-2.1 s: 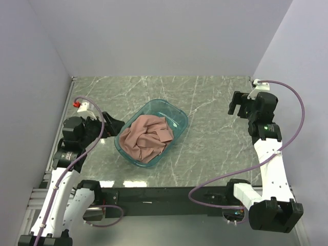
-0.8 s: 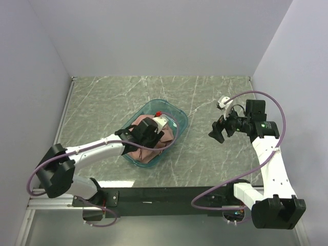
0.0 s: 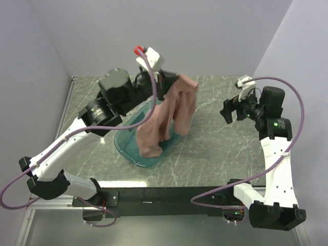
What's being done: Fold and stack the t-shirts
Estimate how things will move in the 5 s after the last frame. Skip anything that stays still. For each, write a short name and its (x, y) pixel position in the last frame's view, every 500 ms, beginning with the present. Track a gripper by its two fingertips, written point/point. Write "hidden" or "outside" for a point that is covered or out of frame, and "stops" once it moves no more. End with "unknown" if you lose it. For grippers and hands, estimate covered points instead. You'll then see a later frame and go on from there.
pink printed t-shirt: (167, 116) (199, 106) (198, 119) (195, 134) (193, 148) stops
teal plastic bin: (151, 133) (151, 133) (151, 133) (151, 133) (151, 133) (153, 124) (119, 111) (97, 100) (93, 98) stops
robot's left gripper: (179, 77)/(179, 77) (209, 42)/(209, 42) (222, 82)/(222, 82) (189, 117)/(201, 125) (129, 111)/(142, 112) (135, 117)/(136, 118) (90, 108)/(92, 108) (62, 89)/(77, 90) (79, 76)/(96, 74) (166, 125)/(176, 130) (189, 128)/(197, 135)
robot's right gripper: (221, 111)/(236, 102) (231, 102)/(249, 99) (235, 103)/(253, 101) (225, 115)/(240, 111) (213, 129)/(224, 121) (212, 131)/(223, 123) (212, 131)/(223, 123) (212, 135)/(222, 126) (209, 140)/(219, 129) (216, 138)/(227, 136) (218, 139)/(227, 139)

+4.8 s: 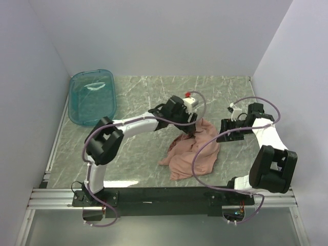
pink printed t-shirt: (193, 151) (193, 151) (192, 149) (194, 136) (199, 92) (200, 100) (192, 82) (190, 68) (193, 126) (194, 136) (194, 136)
robot's left gripper: (187, 124)/(195, 130) (191, 130)/(192, 131) (185, 126)/(185, 126) (171, 110)/(171, 110) (155, 56)/(155, 56) (145, 49)/(145, 49) (143, 26)/(143, 26) (147, 62)/(147, 62) (166, 169)/(169, 176) (147, 121)/(159, 122) (148, 119)/(155, 118)
robot's right gripper: (217, 141)/(226, 140) (217, 139)/(224, 140) (214, 140)/(217, 141) (223, 113)/(223, 113) (254, 59)/(254, 59) (257, 53)/(257, 53) (232, 34)/(232, 34) (245, 66)/(245, 66) (234, 147)/(240, 136) (220, 127)/(226, 123) (213, 125)/(220, 123)

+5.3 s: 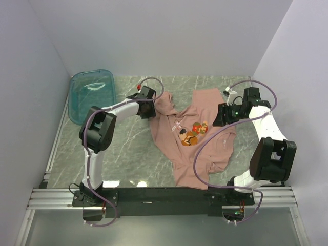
pink printed t-shirt: (194, 136) (193, 137) (189, 139) (187, 141) (186, 142) (184, 142) (184, 142) (184, 142) (182, 141) (180, 141) (177, 140)
robot's left gripper: (149, 118)/(154, 116) (145, 124)/(145, 124) (129, 149)/(129, 149) (125, 156)/(125, 156) (120, 159)/(126, 156) (128, 135)/(137, 132) (129, 135)/(138, 134) (136, 142)/(136, 142) (134, 117)/(134, 117) (133, 113)/(133, 113) (124, 93)/(130, 92)

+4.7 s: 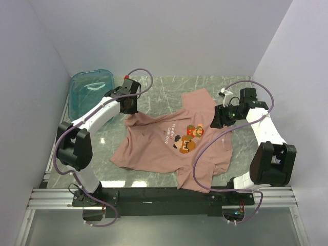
pink printed t-shirt: (179, 141) (176, 140) (176, 140) (176, 140) (176, 140) (184, 141) (192, 142) stops
robot's left gripper: (132, 113)/(132, 113) (122, 85)/(130, 83) (124, 105)/(130, 104) (125, 122)/(131, 121) (122, 132)/(128, 131) (118, 135)/(127, 132) (132, 118)/(141, 120) (144, 109)/(147, 113) (147, 108)/(150, 112) (149, 109)/(149, 109) (144, 91)/(144, 91)
robot's right gripper: (210, 126)/(217, 124) (211, 126)/(217, 123) (206, 127)/(212, 123) (224, 129)/(231, 129) (226, 130)/(232, 130) (242, 135)/(242, 135) (247, 140)/(253, 139) (222, 132)/(227, 130) (220, 131)/(225, 130) stops

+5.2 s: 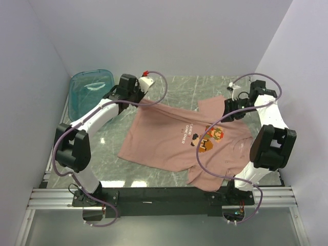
robot's left gripper: (139, 98)/(139, 98) (135, 115)/(135, 115) (130, 114)/(137, 118) (136, 127)/(139, 131) (135, 125)/(139, 129) (137, 121)/(140, 125) (139, 123)/(139, 123) (143, 128)/(143, 128) (145, 128)/(145, 128) stops
robot's right gripper: (221, 121)/(226, 119) (218, 117)/(223, 116) (216, 123)/(221, 121) (215, 123)/(220, 122) (215, 123)/(220, 122) (215, 124)/(220, 123) stops

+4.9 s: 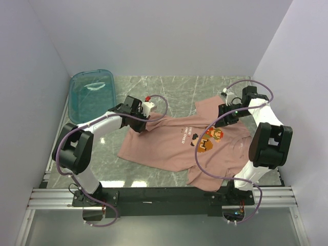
robot's left gripper: (145, 130)/(145, 130) (142, 132)/(145, 134) (134, 133)/(138, 136) (136, 136)/(140, 138) (139, 134)/(140, 135) (138, 133)/(141, 135) (139, 133)/(140, 134) (139, 131)/(139, 131) (135, 132)/(135, 132) (133, 132)/(133, 132) (131, 133)/(131, 133)
robot's right gripper: (215, 126)/(220, 125) (215, 126)/(220, 125) (215, 126)/(219, 125) (215, 126)/(219, 125) (215, 126)/(219, 125) (215, 126)/(219, 125) (215, 126)/(219, 125) (215, 126)/(219, 125) (215, 121)/(220, 120) (215, 117)/(219, 116) (215, 113)/(220, 113)

